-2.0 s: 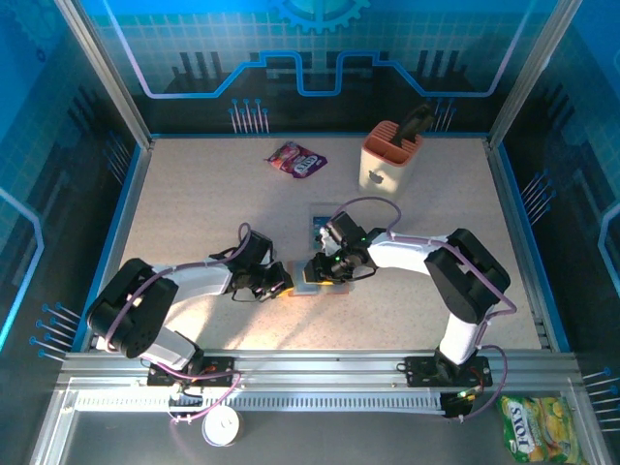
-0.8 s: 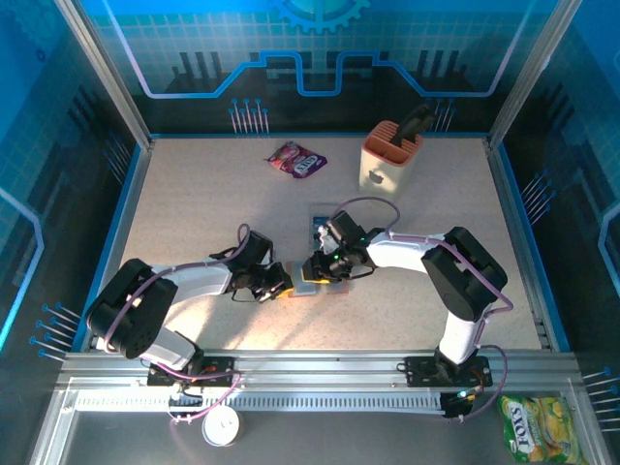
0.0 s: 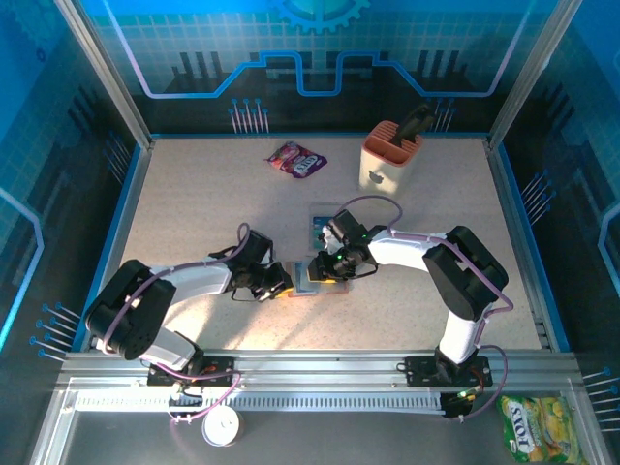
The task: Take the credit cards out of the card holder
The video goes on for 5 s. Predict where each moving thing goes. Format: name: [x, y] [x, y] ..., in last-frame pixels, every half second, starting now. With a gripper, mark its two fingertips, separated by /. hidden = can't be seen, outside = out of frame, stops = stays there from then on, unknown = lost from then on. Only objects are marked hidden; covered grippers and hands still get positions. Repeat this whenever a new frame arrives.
robot's left gripper: [289, 290]/[292, 288] [294, 275]/[299, 272] [301, 274]/[305, 271] [305, 270]/[309, 267] [303, 270]/[308, 267] [306, 270]/[312, 266] [315, 271]/[320, 266] [311, 272]/[317, 267] [313, 274]/[318, 269] [319, 275]/[325, 270] [334, 275]/[342, 269]
robot's right gripper: [312, 279]/[321, 280] [312, 279]/[321, 280] [312, 281]/[322, 282] [313, 278]/[323, 279] [319, 279]/[328, 280] [322, 281]/[331, 282] [322, 281]/[331, 282] [322, 281]/[330, 283] [322, 278]/[330, 280] [343, 263]/[354, 264] [352, 271]/[366, 272]

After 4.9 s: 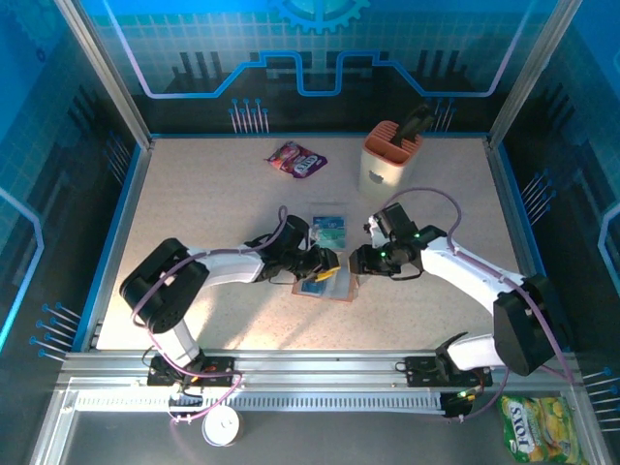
robot's left gripper: [332, 273]/[339, 267] [336, 282]/[347, 275] [332, 279]/[343, 271] [322, 261]/[332, 253] [293, 275]/[304, 267] [290, 281]/[297, 276] [293, 281]/[301, 275] [292, 288]/[301, 281] [295, 271]/[299, 268] [296, 277]/[298, 276] [295, 278]/[297, 277]
robot's right gripper: [353, 268]/[366, 269] [350, 276]/[364, 278] [347, 274]/[355, 276] [351, 277]/[354, 278] [356, 277]/[359, 277] [355, 267]/[362, 268] [338, 261]/[346, 261] [321, 262]/[329, 263] [312, 270]/[320, 271] [309, 273]/[317, 274] [309, 277]/[315, 277]

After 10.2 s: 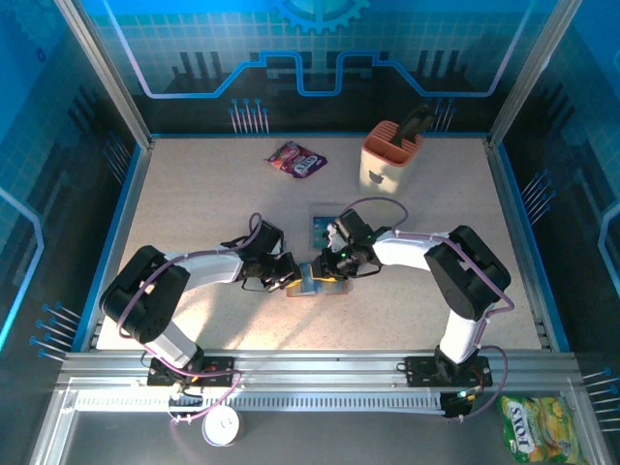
blue credit card: [311, 277] [311, 276] [314, 273] [319, 268] [325, 264] [329, 256] [334, 248] [330, 220] [327, 210] [326, 216] [327, 222]
robot's right gripper: [313, 276]/[320, 278] [316, 277]/[318, 278] [321, 274]/[322, 275] [323, 268]/[323, 268] [330, 264]/[330, 264] [333, 255]/[333, 255] [337, 247]/[338, 247] [336, 218]/[336, 218] [334, 209]/[334, 208] [332, 215]/[333, 214] [337, 218]/[338, 214]

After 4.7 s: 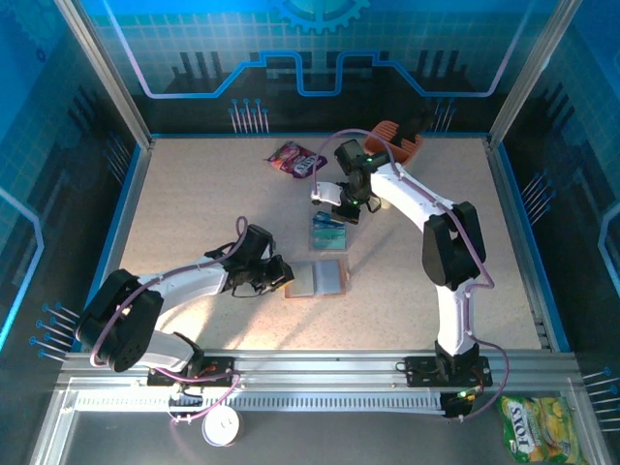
robot's right gripper: [334, 218]/[334, 217] [339, 217]/[340, 210] [337, 213]/[341, 205] [329, 246]/[337, 244] [316, 268]/[322, 268] [302, 270]/[311, 270] [300, 275]/[311, 276] [301, 278]/[312, 278] [306, 279]/[318, 279] stops

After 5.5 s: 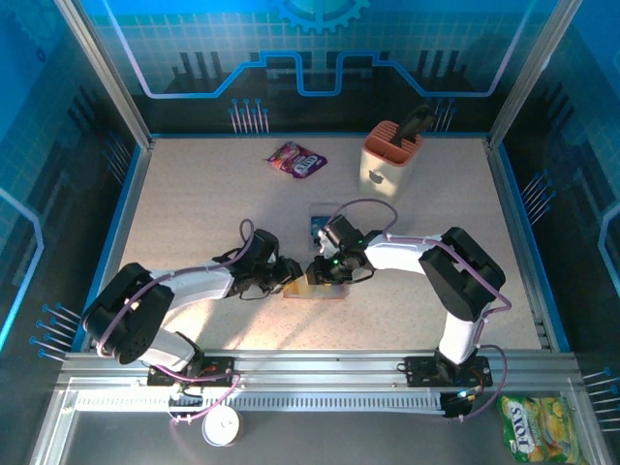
robot's left gripper: [294, 281]/[301, 275] [299, 279]/[304, 275] [307, 270]/[312, 266] [321, 274]/[325, 271] [334, 261]/[343, 254] [318, 264]/[326, 257] [298, 276]/[304, 270] [295, 282]/[299, 279] stops
robot's right gripper: [310, 282]/[317, 282] [310, 282]/[317, 283] [315, 271]/[323, 271] [329, 266]/[337, 267] [334, 269]/[342, 270] [331, 272]/[339, 273] [314, 273]/[322, 274] [312, 274]/[319, 275] [310, 279]/[318, 280] stops

